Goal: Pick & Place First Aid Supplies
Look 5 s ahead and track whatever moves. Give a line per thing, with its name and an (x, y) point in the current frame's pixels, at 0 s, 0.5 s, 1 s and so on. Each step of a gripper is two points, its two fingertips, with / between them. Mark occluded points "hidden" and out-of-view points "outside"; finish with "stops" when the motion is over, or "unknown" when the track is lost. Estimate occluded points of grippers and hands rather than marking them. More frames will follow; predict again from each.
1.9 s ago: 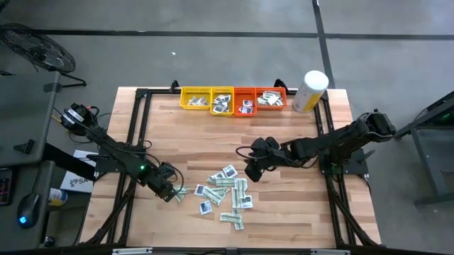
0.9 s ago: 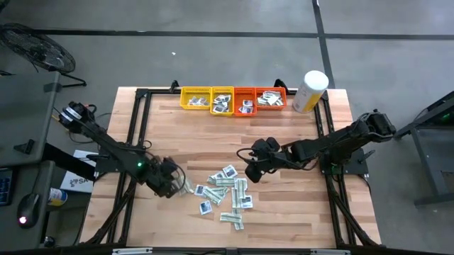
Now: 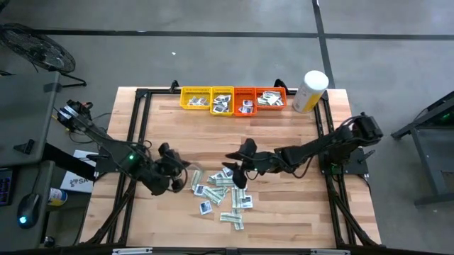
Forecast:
green-white wrapped bandage: (196, 168) (203, 153) (207, 148) (210, 144) (210, 143) (215, 137) (231, 121) (260, 101) (267, 98) stops
robot's left gripper: (191, 163)/(191, 163) (195, 149)/(195, 149) (200, 141)/(200, 141) (201, 141)/(201, 141) (201, 141)/(201, 141) (201, 140)/(201, 141) (190, 129)/(194, 136) (188, 129)/(192, 135) (184, 122)/(189, 128) (183, 122)/(188, 127) (186, 128)/(191, 132)
robot's right gripper: (222, 164)/(225, 157) (220, 158)/(223, 151) (219, 158)/(222, 148) (216, 152)/(219, 143) (217, 147)/(217, 145) (218, 144)/(218, 144) (234, 125)/(234, 125) (264, 106)/(264, 106) (273, 98)/(273, 98) (270, 94)/(270, 93) (271, 94)/(273, 88)

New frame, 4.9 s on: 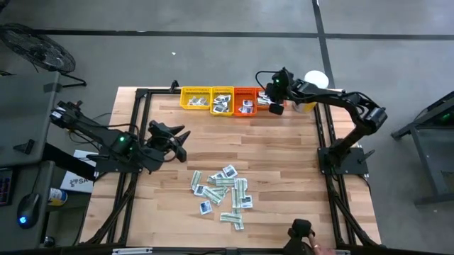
green-white wrapped bandage: (195, 180) (195, 180) (195, 180) (195, 180) (195, 180) (195, 180) (195, 180) (195, 180) (200, 175) (203, 149) (204, 132)
robot's left gripper: (185, 126)/(190, 130) (191, 144)/(195, 148) (188, 159)/(192, 162) (189, 170)/(194, 172) (189, 172)/(193, 174) (192, 173)/(197, 175) (197, 174)/(201, 176) (199, 172)/(200, 173) (204, 168)/(204, 168) (204, 136)/(204, 136) (200, 124)/(200, 124)
robot's right gripper: (271, 95)/(273, 89) (258, 102)/(261, 96) (252, 123)/(254, 117) (248, 142)/(251, 136) (248, 145)/(251, 139) (248, 144)/(251, 137) (248, 144)/(251, 137) (248, 144)/(251, 137) (248, 145)/(251, 138) (237, 143)/(240, 137) (223, 135)/(226, 128)

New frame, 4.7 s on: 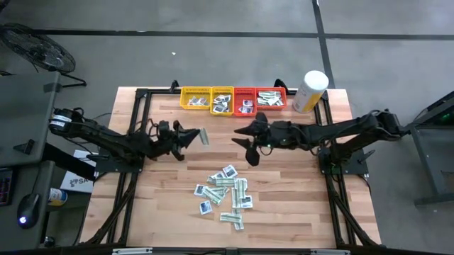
green-white wrapped bandage: (204, 137) (204, 128) (205, 120) (206, 116) (207, 116) (207, 116) (208, 116) (207, 113) (243, 103) (265, 98) (266, 98)
robot's left gripper: (200, 130)/(200, 130) (199, 118)/(199, 118) (200, 112)/(200, 112) (201, 112)/(201, 112) (201, 112)/(201, 112) (201, 112)/(201, 112) (202, 112)/(202, 112) (198, 103)/(200, 107) (191, 97)/(196, 104) (196, 104)/(201, 110) (197, 108)/(203, 113)
robot's right gripper: (232, 139)/(234, 132) (220, 134)/(223, 127) (220, 125)/(221, 118) (216, 128)/(216, 118) (210, 128)/(211, 119) (210, 124)/(211, 120) (211, 123)/(211, 123) (213, 119)/(213, 119) (255, 93)/(255, 93) (273, 91)/(273, 91) (275, 92)/(275, 92)

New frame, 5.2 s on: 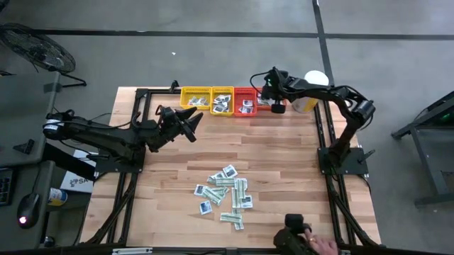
robot's left gripper: (197, 108)/(203, 113) (198, 110)/(203, 115) (199, 124)/(204, 128) (204, 159)/(208, 160) (213, 177)/(217, 179) (214, 179)/(219, 180) (219, 178)/(224, 180) (219, 177)/(225, 180) (217, 178)/(222, 181) stops
robot's right gripper: (274, 93)/(274, 92) (275, 91)/(276, 84) (268, 97)/(270, 89) (251, 128)/(253, 121) (248, 149)/(251, 141) (248, 154)/(252, 146) (248, 154)/(252, 146) (248, 154)/(252, 146) (249, 154)/(253, 146) (244, 164)/(247, 156) (234, 171)/(234, 170)

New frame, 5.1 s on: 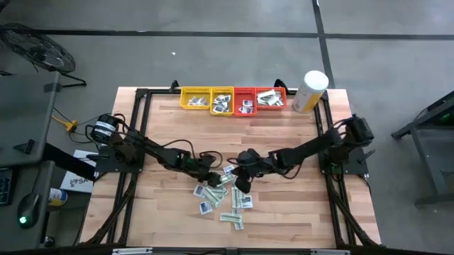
green-white wrapped bandage: (224, 181) (224, 181) (224, 181) (225, 179) (226, 177) (226, 176) (227, 175) (230, 173) (230, 164) (233, 153) (236, 149)
robot's left gripper: (215, 180)/(221, 183) (215, 180)/(221, 183) (215, 180)/(221, 183) (216, 179)/(222, 182) (217, 179)/(223, 182) (219, 180)/(222, 181) (219, 181)/(219, 181) (221, 179)/(221, 179) (226, 165)/(226, 165) (228, 151)/(228, 151) (228, 150)/(228, 150)
robot's right gripper: (231, 173)/(231, 172) (231, 176)/(231, 176) (231, 176)/(231, 176) (231, 177)/(231, 177) (231, 177)/(231, 177) (230, 176)/(230, 176) (230, 176)/(230, 176) (234, 170)/(234, 170) (238, 156)/(239, 152) (238, 157)/(241, 144) (240, 152)/(241, 148)

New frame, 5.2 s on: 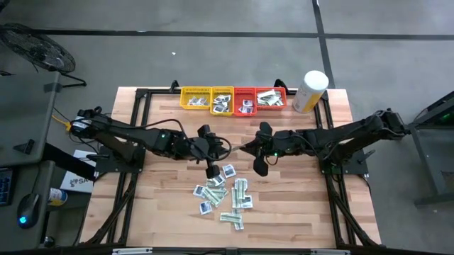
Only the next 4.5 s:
green-white wrapped bandage: (236, 148) (250, 126) (263, 104) (270, 97) stops
robot's left gripper: (228, 150)/(228, 150) (220, 136)/(223, 143) (200, 124)/(206, 132) (197, 121)/(203, 128) (194, 121)/(201, 128) (192, 120)/(199, 127) (192, 120)/(199, 127) (192, 123)/(199, 129) (184, 129)/(191, 135) (190, 166)/(195, 171)
robot's right gripper: (240, 149)/(240, 148) (243, 138)/(243, 138) (265, 109)/(265, 109) (277, 95)/(277, 95) (272, 93)/(272, 93) (271, 95)/(271, 95) (275, 93)/(277, 89) (266, 87)/(269, 84) (253, 105)/(255, 102) (250, 115)/(252, 112)

